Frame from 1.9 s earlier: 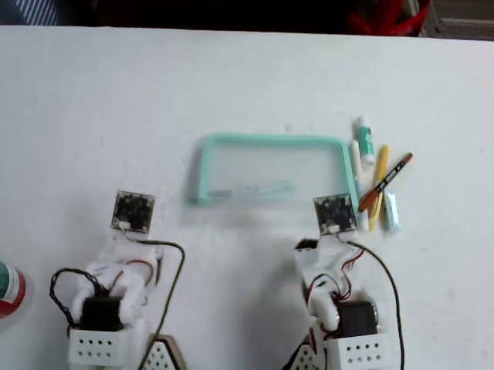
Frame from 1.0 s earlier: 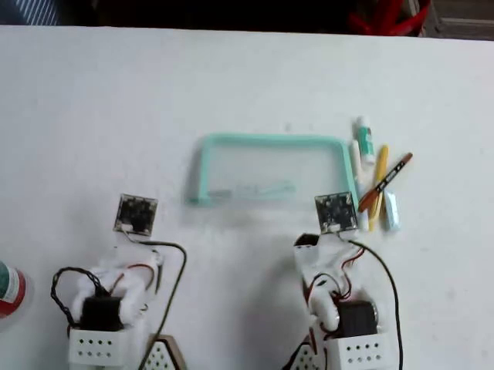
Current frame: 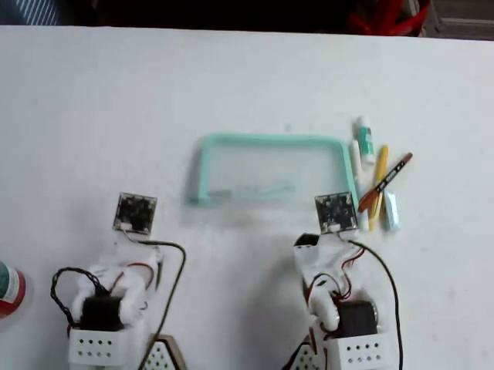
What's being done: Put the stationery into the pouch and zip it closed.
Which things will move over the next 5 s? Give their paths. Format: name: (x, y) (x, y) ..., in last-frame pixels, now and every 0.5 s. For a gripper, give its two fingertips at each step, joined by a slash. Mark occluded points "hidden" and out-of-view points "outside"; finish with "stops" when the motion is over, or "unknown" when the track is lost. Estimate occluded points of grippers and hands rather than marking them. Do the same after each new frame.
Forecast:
left gripper: (146, 252)/(151, 253) (145, 234)/(150, 234) (145, 227)/(149, 228) (146, 243)/(151, 244) (146, 257)/(151, 257) (146, 257)/(151, 257) (146, 257)/(151, 257) (146, 257)/(151, 257) (146, 257)/(151, 257) (146, 257)/(151, 257) (146, 250)/(151, 251)
right gripper: (306, 235)/(312, 234) (306, 235)/(312, 234) (306, 235)/(312, 234) (306, 235)/(312, 234) (306, 235)/(312, 234) (306, 235)/(312, 234) (306, 235)/(312, 234) (295, 235)/(301, 233) (240, 232)/(245, 229) (218, 244)/(222, 240) (213, 252)/(217, 248)

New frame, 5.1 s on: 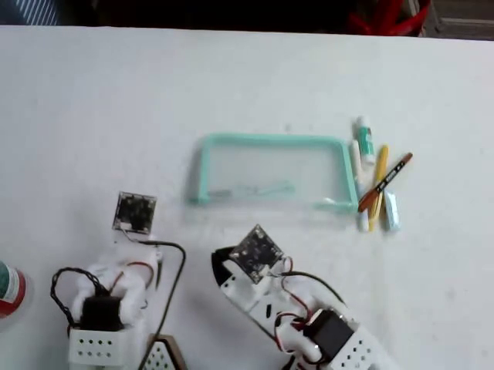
left gripper: (146, 248)/(151, 249) (165, 208)/(170, 209) (184, 168)/(189, 169) (178, 156)/(183, 156) (165, 150)/(171, 151) (164, 152)/(170, 153) (144, 151)/(149, 152) (136, 150)/(141, 150) (130, 140)/(135, 140) (131, 130)/(136, 130) (135, 129)/(140, 129)
right gripper: (212, 253)/(216, 249) (221, 236)/(226, 232) (231, 219)/(235, 215) (241, 206)/(246, 203) (252, 194)/(257, 192) (254, 191)/(259, 190) (255, 188)/(261, 187) (302, 168)/(316, 166) (309, 173)/(328, 171) (308, 178)/(329, 176) (319, 171)/(339, 170)

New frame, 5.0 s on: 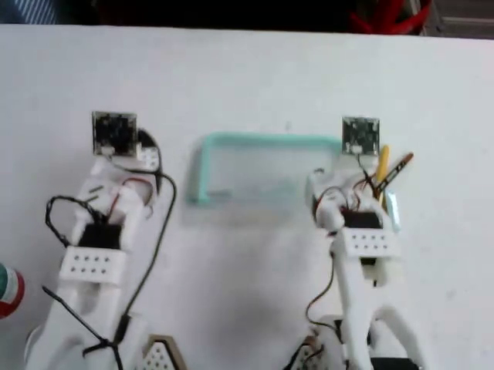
teal-trimmed mesh zipper pouch: (276, 178) (276, 178) (276, 178) (276, 178) (281, 179) (301, 185) (317, 190) stops
red and black marker: (385, 183) (385, 183) (385, 183) (385, 183) (387, 180) (410, 185) (429, 188) stops
left gripper: (135, 129)/(140, 129) (140, 133)/(146, 133) (171, 148)/(177, 150) (181, 168)/(186, 170) (193, 190)/(198, 193) (214, 199)/(219, 203) (223, 201)/(231, 205) (188, 175)/(203, 177) (153, 149)/(174, 149) (122, 129)/(149, 126) (106, 130)/(134, 126)
right gripper: (319, 171)/(339, 170) (318, 172)/(338, 170) (319, 172)/(339, 170) (326, 165)/(345, 166) (327, 161)/(346, 163) (327, 161)/(346, 163) (324, 164)/(343, 164) (310, 178)/(332, 172) (296, 193)/(320, 179) (282, 206)/(308, 186) (271, 214)/(293, 188)

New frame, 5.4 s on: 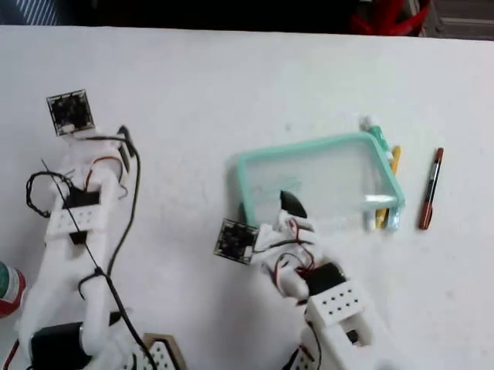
teal-trimmed mesh zipper pouch: (318, 190) (318, 189) (313, 190) (310, 189) (306, 187) (307, 189) (319, 215) (296, 257) (278, 250) (261, 242) (263, 243)
left gripper: (93, 131)/(123, 126) (95, 131)/(126, 126) (95, 131)/(126, 126) (102, 131)/(138, 127) (116, 133)/(156, 132) (156, 144)/(197, 150) (176, 160)/(218, 172) (179, 192)/(223, 214) (168, 198)/(210, 228) (157, 204)/(197, 243) (157, 200)/(195, 235)
right gripper: (262, 220)/(281, 190) (272, 214)/(285, 180) (269, 200)/(274, 185) (269, 177)/(274, 167) (272, 159)/(278, 152) (287, 167)/(297, 158) (298, 201)/(314, 189) (284, 258)/(296, 244) (251, 256)/(260, 239) (218, 254)/(225, 235) (211, 254)/(218, 233)

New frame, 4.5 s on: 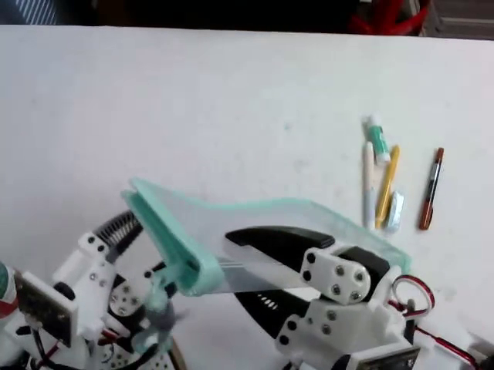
teal-trimmed mesh zipper pouch: (261, 242) (263, 243) (270, 245) (277, 247) (284, 250) (277, 257) (269, 264) (263, 265) (258, 249) (252, 233) (253, 232)
left gripper: (157, 204)/(197, 243) (157, 200)/(195, 235) (159, 201)/(198, 242) (161, 203)/(203, 252) (164, 206)/(208, 262) (167, 208)/(207, 268) (170, 210)/(206, 274) (170, 212)/(202, 275) (165, 213)/(189, 254) (159, 213)/(175, 234) (159, 219)/(194, 250)
right gripper: (218, 254)/(225, 235) (211, 254)/(218, 233) (214, 255)/(222, 233) (220, 257)/(227, 234) (225, 258)/(233, 234) (223, 273)/(227, 248) (220, 287)/(222, 263) (216, 291)/(215, 267) (212, 265)/(212, 243) (207, 240)/(208, 220) (210, 234)/(212, 215)

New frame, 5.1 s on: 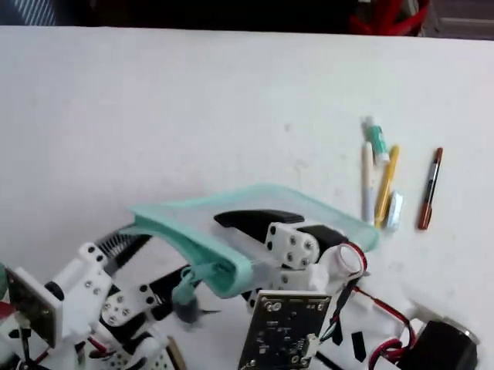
teal-trimmed mesh zipper pouch: (255, 235) (256, 252) (266, 259) (258, 251) (248, 225) (251, 208) (257, 203) (258, 202) (248, 206) (247, 211) (257, 225)
left gripper: (161, 221)/(205, 261) (169, 219)/(205, 277) (171, 219)/(206, 281) (165, 212)/(197, 273) (161, 207)/(170, 227) (166, 203)/(172, 216) (178, 209)/(184, 223) (178, 205)/(185, 220) (173, 198)/(183, 211) (168, 199)/(202, 226) (177, 199)/(202, 235)
right gripper: (211, 236)/(214, 217) (214, 256)/(212, 240) (221, 263)/(221, 249) (211, 257)/(210, 244) (199, 230)/(199, 210) (213, 237)/(235, 155) (230, 232)/(257, 153) (237, 203)/(252, 174) (244, 201)/(246, 188) (241, 206)/(242, 193) (251, 226)/(252, 213)

